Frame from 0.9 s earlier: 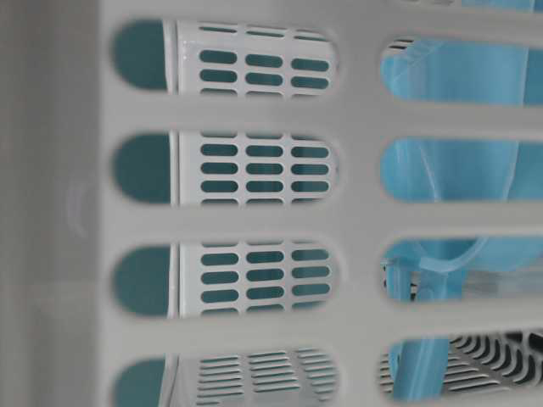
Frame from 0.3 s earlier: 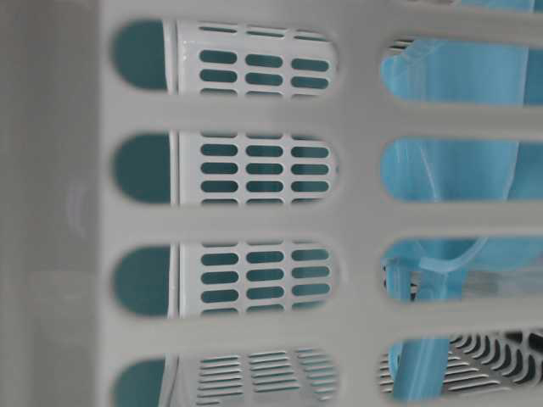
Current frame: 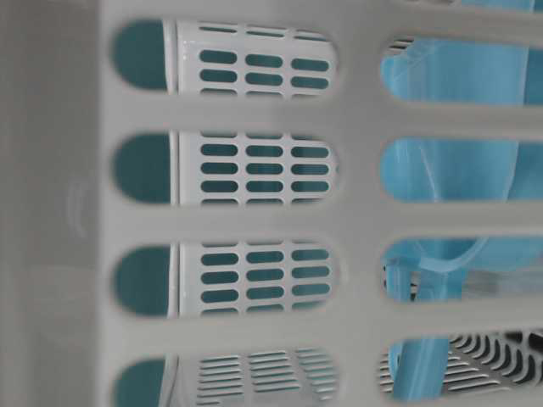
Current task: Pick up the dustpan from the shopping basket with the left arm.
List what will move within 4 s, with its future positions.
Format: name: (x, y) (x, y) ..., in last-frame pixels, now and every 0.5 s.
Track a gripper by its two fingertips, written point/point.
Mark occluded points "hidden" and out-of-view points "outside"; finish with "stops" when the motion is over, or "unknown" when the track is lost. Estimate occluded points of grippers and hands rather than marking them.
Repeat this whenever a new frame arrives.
blue dustpan: (462, 157) (462, 157) (462, 157) (462, 157) (458, 153) (189, 144) (150, 134) (111, 124) (72, 114)
black robot gripper: outside (167, 305)/(132, 335) (286, 298)/(267, 335) (424, 311)/(466, 337) (450, 320)/(484, 341) (217, 280)/(225, 295) outside outside outside

